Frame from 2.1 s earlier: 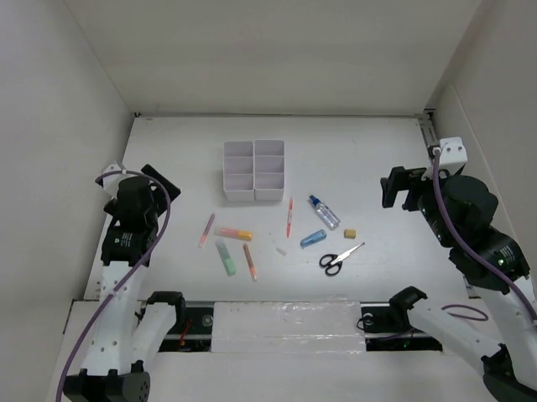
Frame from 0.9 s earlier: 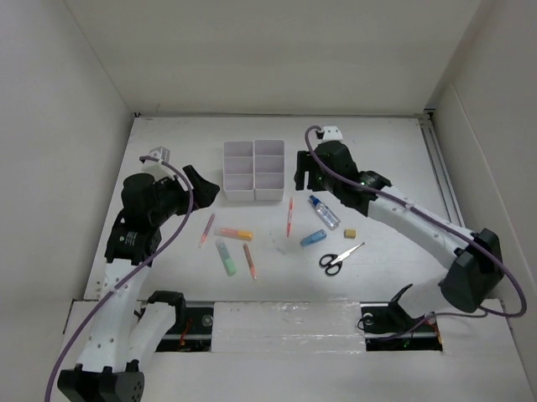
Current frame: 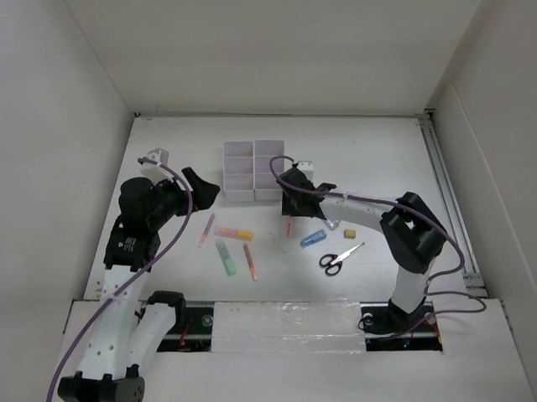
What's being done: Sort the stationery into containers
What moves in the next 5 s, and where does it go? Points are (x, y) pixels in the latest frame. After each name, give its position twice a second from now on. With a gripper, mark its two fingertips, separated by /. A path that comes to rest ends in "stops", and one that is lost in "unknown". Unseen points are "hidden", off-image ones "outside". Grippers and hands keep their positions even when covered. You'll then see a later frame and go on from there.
thin red-orange pen: (289, 217) (290, 217) (294, 218) (303, 221) (346, 204) (381, 189) (385, 186) (379, 186) (383, 187) (386, 189) (388, 191)
robot's left gripper: (191, 192)/(218, 187) (193, 192)/(220, 188) (194, 193)/(221, 190) (194, 194)/(222, 191) (224, 191)/(251, 191) (259, 219)/(290, 218) (264, 242)/(292, 230) (270, 260)/(292, 242) (276, 253)/(291, 239) (275, 256)/(283, 249) (276, 257)/(282, 252)
robot's right gripper: (287, 209)/(299, 209) (290, 210)/(298, 210) (295, 211)/(296, 211) (305, 214)/(305, 214) (354, 175)/(354, 175) (390, 181)/(390, 181) (391, 178)/(391, 178) (386, 177)/(386, 177) (387, 180)/(387, 180) (390, 181)/(390, 181) (392, 182)/(392, 182)

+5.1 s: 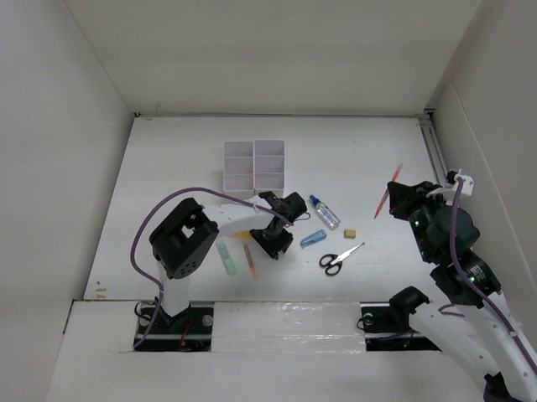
thin red-orange pen: (388, 191) (388, 190) (376, 180) (364, 174) (353, 175) (342, 177) (336, 168) (332, 153) (320, 175) (302, 217) (288, 220)
small clear pen cap: (281, 251) hidden hidden hidden hidden (274, 171) (282, 176) (293, 185) hidden hidden hidden
robot's left gripper: (277, 257)/(282, 252) (280, 256)/(281, 255) (292, 223)/(293, 222) (281, 177)/(282, 176) (272, 183)/(273, 182) (267, 170)/(268, 169) (290, 179)/(290, 179) (296, 186)/(296, 186) (289, 198)/(289, 197) (294, 208)/(294, 206) (296, 202)/(295, 200)
robot's right gripper: (393, 182)/(393, 182) (393, 183)/(393, 183) (379, 176)/(379, 176) (362, 162)/(362, 162) (347, 166)/(347, 166) (347, 172)/(347, 173) (340, 162)/(340, 162) (334, 145)/(334, 145) (327, 170)/(327, 170) (300, 217)/(300, 216) (284, 220)/(284, 220)

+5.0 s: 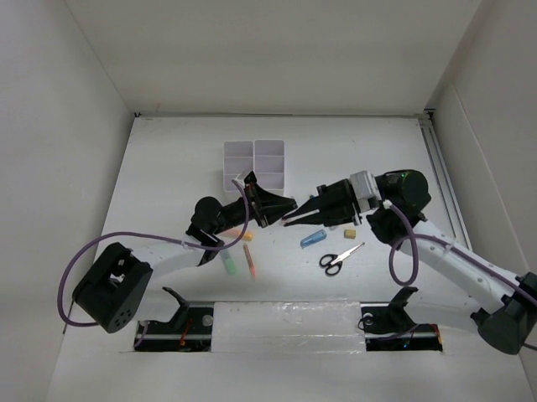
thin red-orange pen: (288, 220) (293, 223) (295, 225) (296, 227) (295, 225) (292, 218) (292, 214) (293, 210) stops
robot's right gripper: (284, 220)/(284, 220) (293, 233)/(293, 233) (287, 224)/(287, 224) (292, 230)/(292, 229) (295, 231)/(295, 231) (289, 221)/(289, 221) (291, 210)/(290, 210) (290, 209)/(290, 209) (290, 209)/(290, 209) (290, 208)/(290, 208) (294, 213)/(294, 213)

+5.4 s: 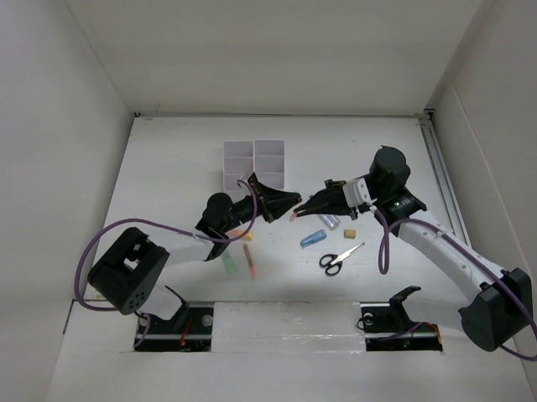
thin red-orange pen: (298, 211) (299, 208) (304, 185) (311, 169) (317, 162) (324, 166) (338, 167) (341, 179) (343, 191) (342, 177) (324, 153)
small clear pen cap: hidden hidden hidden (261, 192) (260, 201) (262, 212) (262, 219) (263, 211) (263, 204) (260, 197) (259, 198)
robot's left gripper: (299, 195)/(299, 193) (294, 185)/(293, 184) (281, 196)/(281, 194) (264, 173)/(264, 174) (254, 206)/(254, 206) (265, 227)/(266, 227) (262, 223)/(263, 223) (277, 234)/(278, 234) (263, 206)/(264, 206) (264, 199)/(265, 199) (260, 198)/(261, 198)
robot's right gripper: (296, 214)/(295, 214) (296, 216)/(296, 216) (302, 183)/(302, 183) (310, 153)/(310, 153) (322, 154)/(322, 154) (324, 157)/(324, 157) (341, 157)/(341, 157) (344, 171)/(344, 171) (348, 186)/(348, 186) (343, 180)/(343, 180) (330, 147)/(330, 147)

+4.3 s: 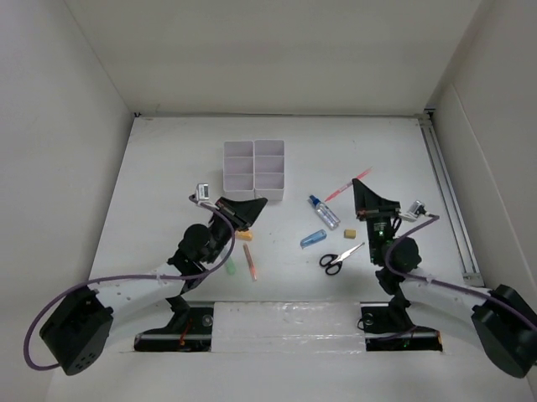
thin red-orange pen: (348, 184) (329, 160) (300, 132) (266, 104) (267, 111) (292, 142) (289, 162) (269, 194) (257, 203) (252, 202) (248, 203)
small clear pen cap: (261, 197) (259, 197) (236, 181) (197, 160) (193, 154) (215, 157) (234, 184) (242, 207) (244, 212) stops
robot's left gripper: (264, 198)/(264, 197) (265, 203)/(265, 202) (234, 180)/(235, 180) (187, 153)/(188, 152) (190, 131)/(191, 131) (212, 150)/(212, 151) (237, 195)/(237, 196) (244, 211)/(244, 212) (246, 216)/(247, 217) (245, 214)/(246, 215) (244, 212)/(245, 213)
robot's right gripper: (354, 179)/(354, 179) (337, 153)/(337, 153) (305, 125)/(305, 125) (271, 96)/(271, 96) (254, 107)/(254, 107) (295, 140)/(295, 140) (300, 145)/(300, 145) (266, 190)/(266, 190) (250, 196)/(250, 196) (248, 196)/(248, 196) (244, 201)/(244, 201)

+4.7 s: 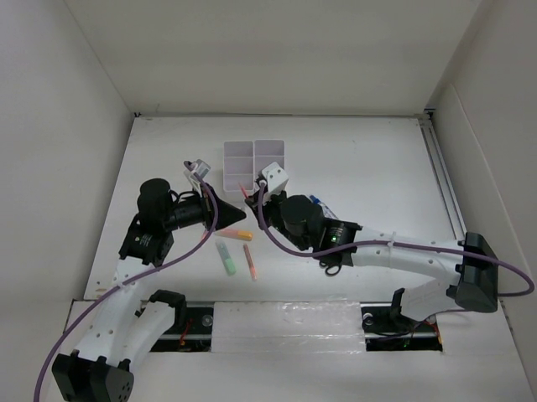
thin red-orange pen: (250, 202) (247, 204) (244, 207) (256, 201) (281, 192) (306, 180) (306, 177) (277, 173) (255, 178) (237, 187) (229, 191)
small clear pen cap: (243, 211) (243, 211) (243, 211) (242, 209) (243, 206) (234, 191) (222, 188) (185, 187) (191, 189) (213, 191) (222, 192)
robot's left gripper: (244, 213)/(245, 214) (244, 212)/(245, 213) (244, 214)/(244, 214) (244, 214)/(245, 215) (244, 208)/(244, 209) (236, 185)/(237, 185) (224, 191)/(224, 191) (188, 182)/(187, 182) (198, 189)/(198, 188) (222, 190)/(221, 189) (224, 193)/(223, 192)
robot's right gripper: (248, 197)/(248, 197) (242, 202)/(242, 202) (240, 203)/(240, 203) (240, 203)/(240, 203) (279, 179)/(279, 179) (313, 185)/(313, 185) (323, 173)/(323, 173) (274, 170)/(274, 170) (242, 160)/(242, 160) (226, 185)/(226, 185) (226, 186)/(226, 186)

